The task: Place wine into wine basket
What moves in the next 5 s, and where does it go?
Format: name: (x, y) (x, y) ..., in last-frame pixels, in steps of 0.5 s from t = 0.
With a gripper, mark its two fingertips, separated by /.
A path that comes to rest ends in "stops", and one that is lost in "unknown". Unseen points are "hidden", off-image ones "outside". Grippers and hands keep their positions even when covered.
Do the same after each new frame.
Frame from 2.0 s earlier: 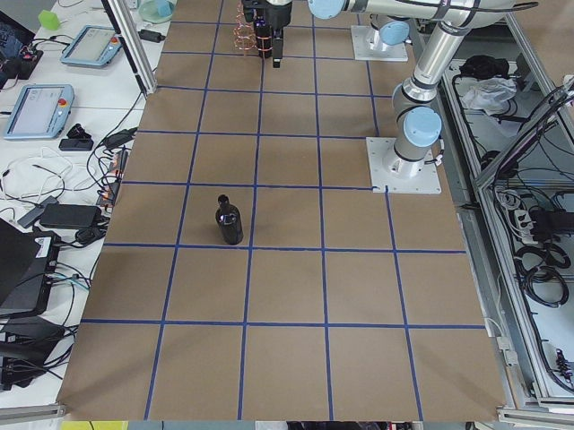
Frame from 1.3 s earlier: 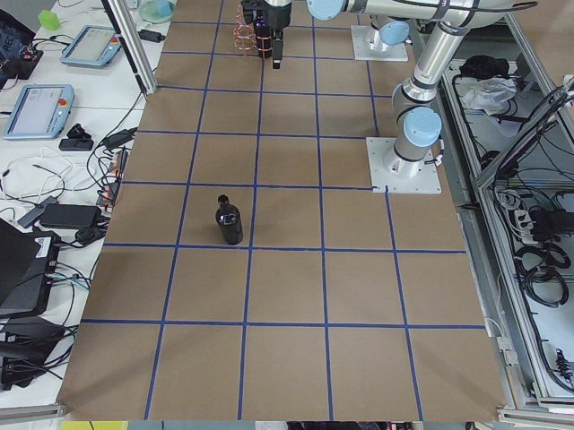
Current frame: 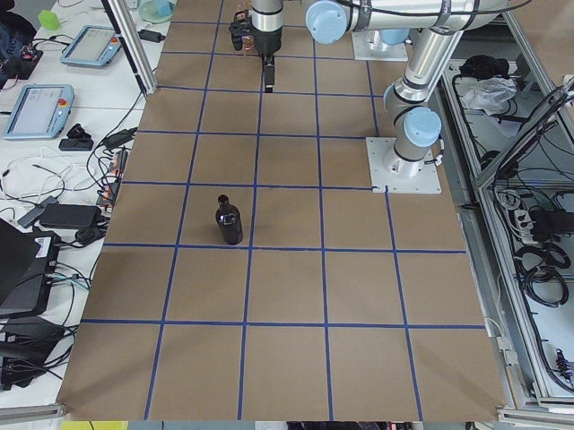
dark wine bottle: (230, 222) (230, 222) (230, 222) (230, 222) (230, 222) (230, 222) (231, 212) (234, 185) (237, 159) (250, 140) (271, 127)
robot's left gripper: (269, 93)/(267, 74) (249, 139)/(250, 116) (233, 177)/(236, 152) (227, 204)/(232, 177) (226, 215)/(230, 189) (227, 215)/(229, 198) (227, 211)/(229, 202) (226, 200)/(228, 191) (230, 150)/(232, 142) (253, 109)/(254, 102) (283, 94)/(283, 88)

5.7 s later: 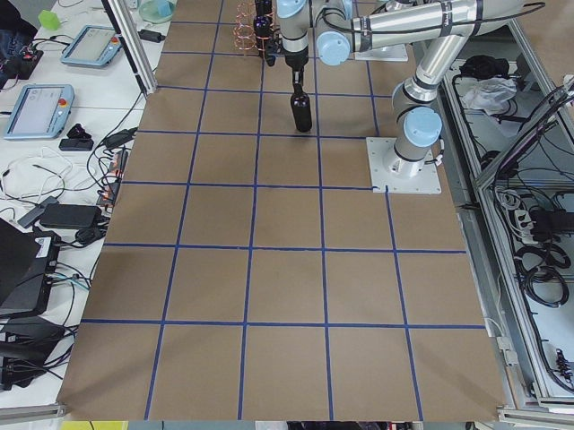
robot's left gripper: (300, 94)/(301, 87) (303, 95)/(303, 88) (300, 94)/(300, 81) (290, 81)/(289, 63) (271, 92)/(267, 73) (268, 116)/(258, 96) (267, 131)/(257, 110) stops
robot's right gripper: outside outside outside outside outside (302, 24)/(304, 11) (312, 49)/(317, 35) (314, 74)/(320, 60) (313, 88)/(317, 72) (313, 93)/(316, 78) (312, 93)/(315, 80)

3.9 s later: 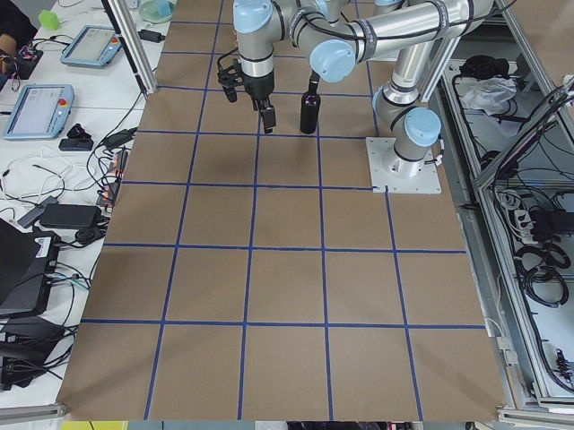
dark wine bottle: (310, 107) (310, 107) (310, 107) (310, 107) (309, 105) (308, 102) (299, 72) hidden hidden hidden hidden
robot's left gripper: (268, 132)/(258, 111) (269, 132)/(258, 111) (269, 132)/(259, 111) (270, 132)/(260, 111) (270, 131)/(260, 111) (271, 130)/(261, 109) (270, 127)/(261, 107) (267, 107)/(262, 87) (268, 85)/(267, 66) (274, 73)/(275, 55) (276, 71)/(277, 53)
robot's right gripper: (312, 87)/(317, 71) (313, 93)/(316, 77) (312, 93)/(315, 80) (312, 92)/(314, 84) (312, 90)/(314, 85) (311, 84)/(313, 79) (303, 62)/(305, 56) (295, 9)/(296, 4) outside outside outside

